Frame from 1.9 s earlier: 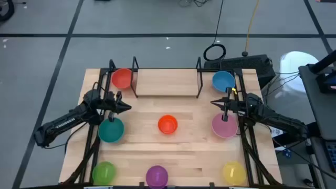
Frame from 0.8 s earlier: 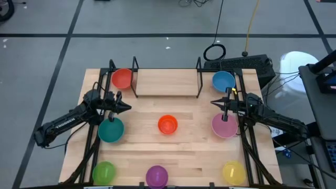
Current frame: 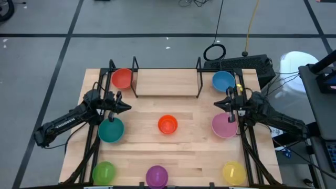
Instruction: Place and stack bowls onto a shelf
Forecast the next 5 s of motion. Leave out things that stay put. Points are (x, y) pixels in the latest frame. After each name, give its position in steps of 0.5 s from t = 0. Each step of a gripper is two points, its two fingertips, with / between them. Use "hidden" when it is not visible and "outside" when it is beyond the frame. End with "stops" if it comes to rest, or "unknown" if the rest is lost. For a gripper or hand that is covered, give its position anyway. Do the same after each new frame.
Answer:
pink bowl: (225, 125) (225, 125) (225, 125) (225, 125) (225, 125) (225, 125) (225, 125) (225, 125) (221, 123) (212, 117) (203, 111)
robot's right gripper: (214, 103)/(214, 103) (232, 99)/(232, 99) (245, 102)/(244, 102) (237, 103)/(237, 99) (224, 101)/(224, 98) (221, 108)/(220, 105) (221, 110)/(220, 107) (222, 113)/(221, 110) (222, 116)/(221, 113) (217, 113)/(216, 113) (203, 100)/(203, 100)

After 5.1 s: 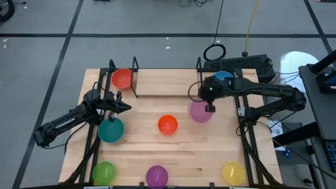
pink bowl: (202, 110) (189, 92) (180, 78) (184, 81) stops
robot's left gripper: (132, 108)/(132, 109) (132, 108)/(132, 109) (132, 108)/(132, 109) (132, 108)/(132, 109) (132, 108)/(132, 109) (132, 108)/(132, 109) (132, 108)/(132, 109) (132, 108)/(132, 109) (132, 108)/(132, 109) (132, 104)/(132, 105) (126, 100)/(126, 100)
robot's right gripper: (199, 96)/(199, 96) (187, 69)/(187, 69) (182, 64)/(182, 64) (185, 72)/(185, 72) (188, 70)/(188, 70) (188, 71)/(188, 70) (188, 72)/(188, 70) (188, 72)/(189, 69) (183, 70)/(183, 67) (188, 81)/(188, 77) (197, 81)/(197, 77)

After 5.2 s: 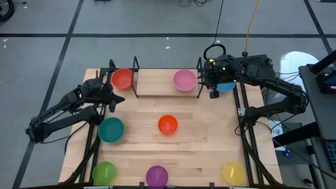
robot's left gripper: (125, 99)/(126, 100) (127, 95)/(128, 95) (131, 93)/(131, 93) (133, 89)/(133, 89) (136, 92)/(136, 93) (134, 93)/(133, 95) (130, 90)/(130, 92) (118, 106)/(120, 107) (118, 118)/(121, 119) (117, 128)/(120, 128) (120, 131)/(123, 132)
robot's right gripper: (198, 82)/(198, 79) (199, 84)/(198, 81) (198, 84)/(197, 80) (198, 83)/(197, 80) (201, 81)/(200, 77) (210, 79)/(210, 75) (212, 81)/(213, 76) (213, 80)/(213, 76) stops

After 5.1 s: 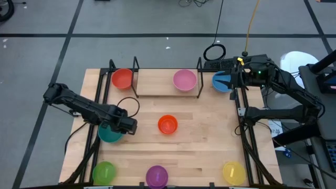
teal bowl: (111, 130) (110, 129) (109, 127) (121, 118) (139, 99) (155, 83) (169, 72) (178, 68) (181, 72) (181, 72) (184, 78)
robot's left gripper: (122, 132)/(124, 132) (119, 132)/(121, 132) (119, 132)/(119, 132) (133, 125)/(133, 125) (149, 102)/(149, 102) (162, 99)/(162, 99) (174, 79)/(174, 79) (181, 79)/(181, 79) (182, 83)/(182, 83) (183, 82)/(183, 83) (184, 79)/(185, 81)
robot's right gripper: (215, 80)/(216, 76) (215, 80)/(216, 76) (215, 80)/(216, 75) (215, 78)/(215, 74) (214, 78)/(215, 74) (211, 81)/(211, 77) (209, 80)/(209, 76) (210, 77)/(211, 73) stops

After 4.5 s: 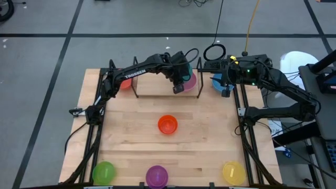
teal bowl: (181, 72) (184, 78) stops
blue bowl: (224, 81) (224, 81) (224, 81) (224, 81) (224, 81) (224, 81) (224, 81) (224, 81) (224, 80) (227, 73) (221, 66)
robot's left gripper: (183, 82)/(183, 83) (184, 79)/(185, 81) (184, 79)/(184, 81) (163, 78)/(164, 80) (146, 73)/(147, 76) (138, 73)/(140, 75) stops
robot's right gripper: (211, 77)/(211, 73) (211, 77)/(211, 73) (211, 77)/(211, 73) (223, 81)/(224, 77) (221, 83)/(223, 80) (221, 83)/(222, 80) (220, 89)/(221, 87) (218, 89)/(220, 87) (217, 88)/(218, 86) (218, 85)/(218, 85) (219, 72)/(219, 72)

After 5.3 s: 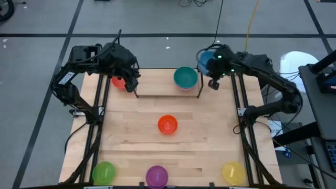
blue bowl: (209, 63) (187, 75) stops
robot's left gripper: (139, 73)/(141, 76) (139, 73)/(141, 76) (139, 73)/(141, 76) (139, 72)/(140, 74) (131, 64)/(133, 66) (111, 71)/(113, 72) (110, 84)/(112, 83) (114, 87)/(116, 87) (115, 83)/(117, 82) (117, 87)/(119, 86) (120, 86)/(122, 85)
robot's right gripper: (206, 75)/(206, 75) (189, 86)/(189, 86) (186, 85)/(185, 85) (185, 86)/(185, 83) (187, 79)/(187, 74) (192, 76)/(192, 71) stops

